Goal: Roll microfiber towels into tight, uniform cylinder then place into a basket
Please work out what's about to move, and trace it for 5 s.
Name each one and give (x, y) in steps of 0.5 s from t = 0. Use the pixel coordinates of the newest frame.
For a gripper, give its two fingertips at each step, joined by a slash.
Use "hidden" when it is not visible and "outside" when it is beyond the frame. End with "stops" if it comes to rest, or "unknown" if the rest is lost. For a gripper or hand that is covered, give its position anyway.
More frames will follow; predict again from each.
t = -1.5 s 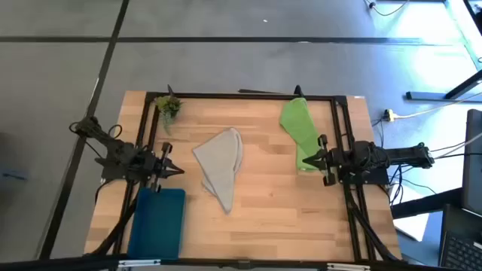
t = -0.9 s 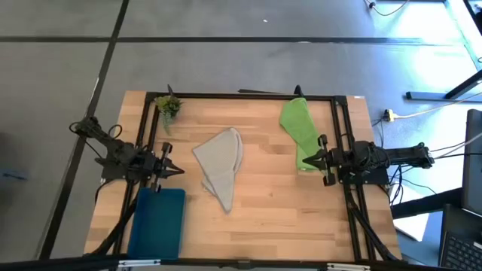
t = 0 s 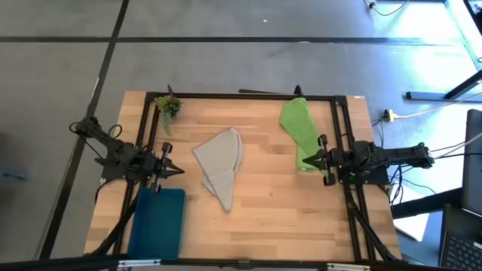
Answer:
robot's left gripper: (184, 173)/(184, 173) (184, 173)/(184, 173) (184, 173)/(184, 173) (184, 172)/(184, 172) (182, 166)/(182, 166) (185, 153)/(185, 153) (189, 154)/(189, 154) (191, 150)/(192, 152) (189, 147)/(192, 148) (192, 150)/(195, 151) (194, 149)/(198, 151)

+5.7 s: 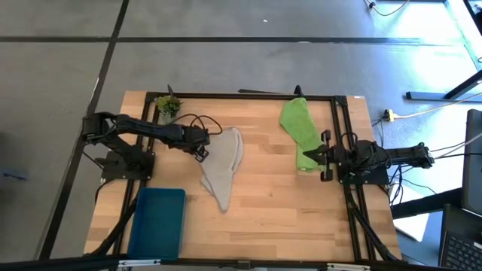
robot's left gripper: (196, 145)/(196, 146) (215, 132)/(215, 132) (225, 137)/(225, 137) (225, 149)/(225, 149) (225, 155)/(225, 155) (225, 155)/(225, 155) (224, 154)/(224, 154) (224, 157)/(224, 157) (225, 154)/(225, 154) (225, 150)/(225, 150) (221, 149)/(221, 149)
robot's right gripper: (303, 152)/(303, 152) (303, 147)/(303, 146) (282, 150)/(282, 149) (259, 149)/(260, 146) (242, 151)/(242, 144) (235, 146)/(235, 140) (235, 147)/(234, 141) (235, 142)/(235, 136) stops

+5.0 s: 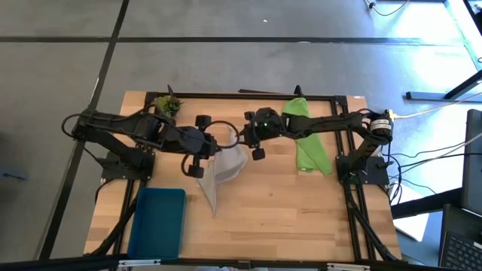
robot's left gripper: (221, 149)/(221, 149) (218, 158)/(218, 158) (213, 165)/(213, 165) (218, 166)/(218, 166) (222, 166)/(222, 166) (225, 159)/(225, 159) (227, 156)/(227, 156) (228, 152)/(228, 152) (230, 148)/(230, 148) (225, 145)/(225, 145) (217, 143)/(217, 143)
robot's right gripper: (236, 142)/(235, 136) (236, 146)/(234, 140) (235, 151)/(232, 145) (231, 163)/(227, 158) (230, 166)/(226, 161) (232, 169)/(227, 163) (233, 171)/(228, 165) (233, 171)/(229, 166) (232, 169)/(228, 163) stops

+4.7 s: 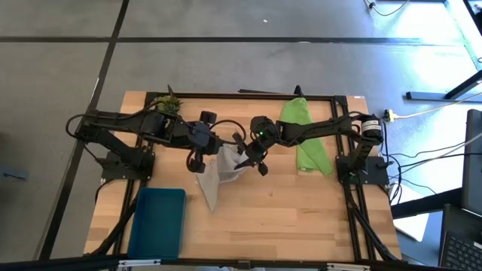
gray microfiber towel: (220, 169) (221, 167) (222, 166) (223, 165) (223, 165) (224, 164) (226, 158) (233, 134) (238, 112) (240, 110) (244, 130)
robot's left gripper: (222, 144)/(222, 144) (215, 141)/(215, 141) (215, 141)/(215, 141) (215, 141)/(215, 141) (215, 142)/(215, 142) (215, 142)/(215, 142) (210, 138)/(210, 138) (204, 106)/(204, 106) (196, 86)/(196, 86) (199, 77)/(199, 77) (210, 115)/(210, 115)
robot's right gripper: (234, 170)/(229, 164) (236, 164)/(232, 159) (246, 165)/(242, 160) (253, 165)/(249, 160) (257, 163)/(254, 158) (256, 160)/(256, 160) (257, 145)/(257, 145) (269, 118)/(269, 118) (273, 97)/(273, 97) (276, 85)/(276, 85) (276, 122)/(276, 121)

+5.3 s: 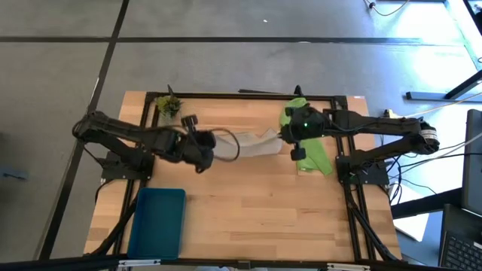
gray microfiber towel: (246, 145) (242, 132) (241, 115) (243, 100) (243, 104) (242, 111) (239, 104) (237, 100) (238, 115) (239, 130) (241, 141)
robot's left gripper: (209, 137)/(209, 137) (208, 120)/(208, 120) (203, 85)/(203, 85) (203, 70)/(203, 70) (203, 93)/(203, 93) (203, 108)/(203, 108) (196, 80)/(196, 80) (191, 77)/(191, 77) (195, 99)/(195, 99) (197, 136)/(197, 136) (193, 171)/(193, 171)
robot's right gripper: (276, 138)/(276, 137) (271, 121)/(271, 121) (277, 87)/(277, 87) (275, 70)/(275, 70) (277, 89)/(277, 89) (271, 104)/(271, 104) (270, 79)/(270, 78) (271, 80)/(271, 80) (270, 98)/(270, 97) (269, 131)/(269, 130) (276, 165)/(276, 165)

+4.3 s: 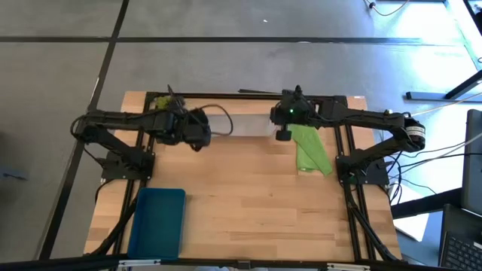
gray microfiber towel: (239, 126) (240, 137) (241, 148) (243, 157) (245, 157) (246, 157) (246, 157) (246, 157) (246, 157) (246, 157) (245, 152)
robot's left gripper: (197, 118)/(197, 118) (192, 159)/(192, 159) (199, 176)/(199, 176) (200, 175)/(200, 175) (200, 175)/(200, 175) (201, 175)/(201, 175) (203, 174)/(203, 174) stops
robot's right gripper: (271, 114)/(271, 114) (272, 157)/(272, 157) (277, 167)/(277, 167) (277, 172)/(276, 167) (274, 166)/(272, 154) (264, 130)/(268, 120) (263, 122)/(268, 114) (265, 122)/(269, 115) (266, 123)/(268, 119) (266, 118)/(266, 118) (273, 108)/(273, 108)

